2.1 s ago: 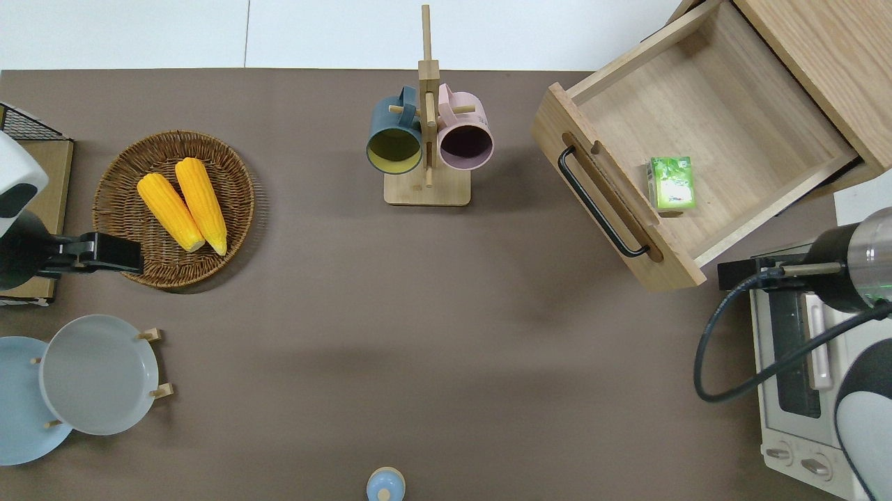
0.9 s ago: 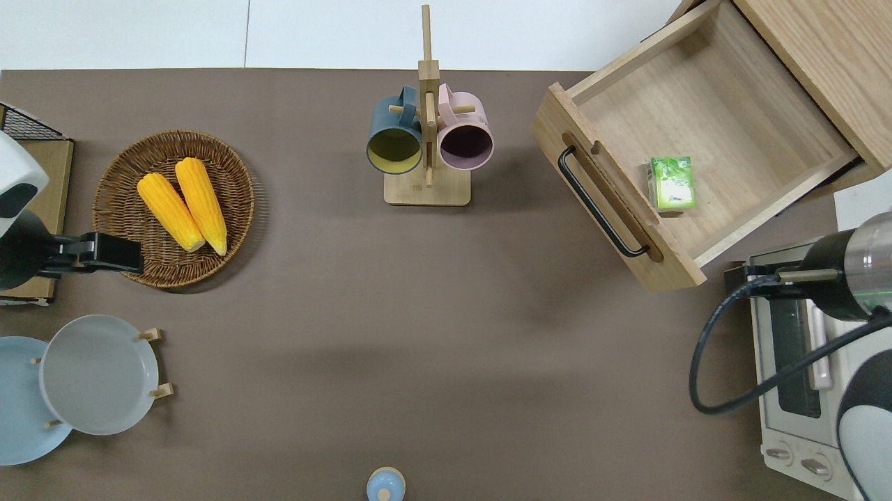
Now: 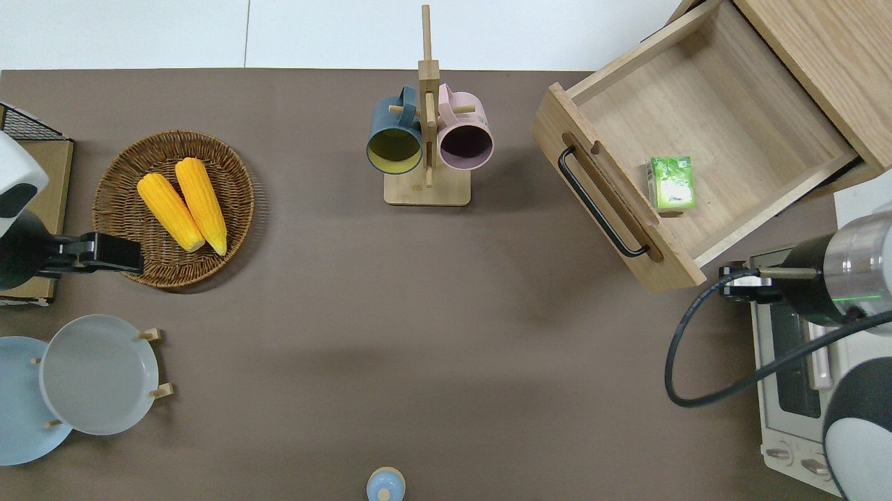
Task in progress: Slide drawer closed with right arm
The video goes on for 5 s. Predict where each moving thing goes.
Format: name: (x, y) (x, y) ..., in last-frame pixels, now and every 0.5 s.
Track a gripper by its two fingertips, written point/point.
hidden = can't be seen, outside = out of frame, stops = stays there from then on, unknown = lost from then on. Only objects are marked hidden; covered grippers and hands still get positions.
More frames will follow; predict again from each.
robot's right gripper: (718, 295)/(717, 295) (662, 311)/(661, 311) (602, 317)/(601, 317) (554, 307)/(553, 307) (539, 317)/(539, 316) (536, 315)/(536, 315) (542, 306)/(542, 306) (564, 293)/(564, 293) (585, 271)/(585, 270) (587, 259)/(586, 259) (584, 253)/(584, 252)

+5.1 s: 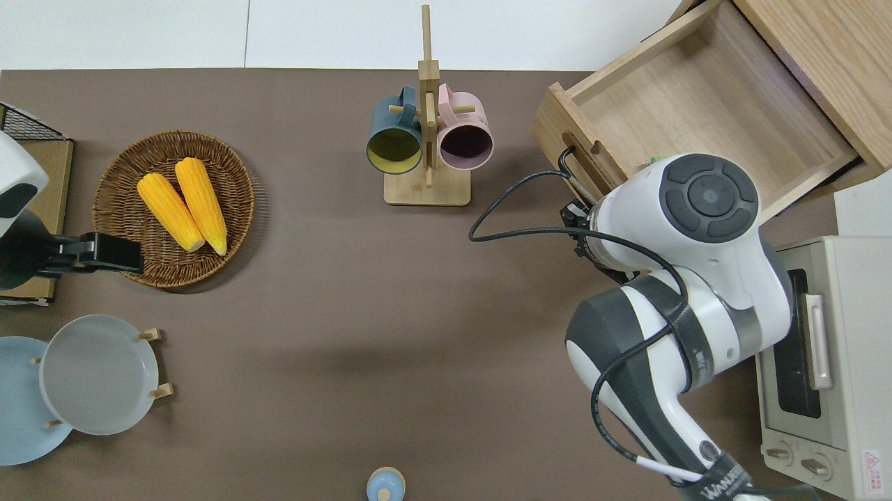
wooden drawer with black handle: (697, 142) (708, 134) (719, 127) (725, 123) (756, 102) (789, 80) (814, 64) (835, 49) (842, 44) (850, 39) (853, 36)
robot's right gripper: (584, 250)/(584, 250) (580, 234)/(580, 234) (586, 223)/(585, 222) (605, 205)/(605, 205) (628, 188)/(628, 188) (654, 167)/(653, 167) (675, 154)/(675, 153) (700, 144)/(700, 144) (717, 142)/(717, 142) (718, 142)/(717, 141) (708, 133)/(708, 132)

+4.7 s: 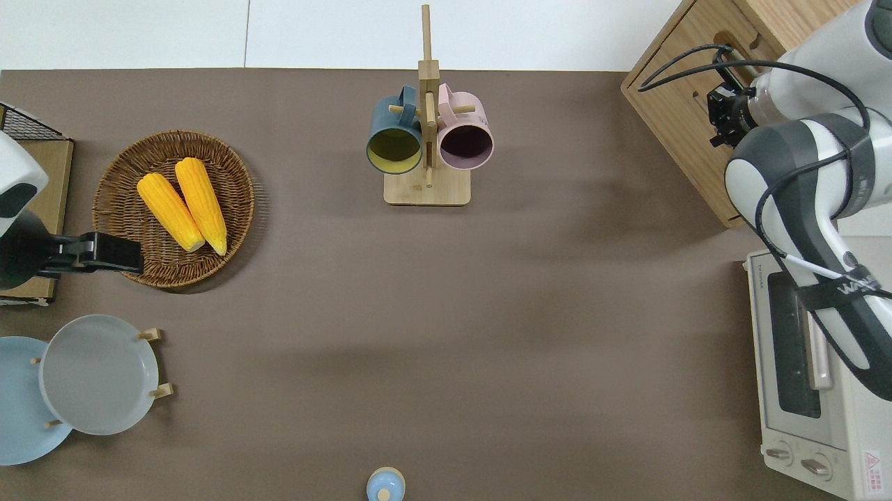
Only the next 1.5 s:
robot's right gripper: (720, 137)/(719, 136) (695, 150)/(692, 149) (734, 198)/(691, 188) (787, 215)/(714, 220)

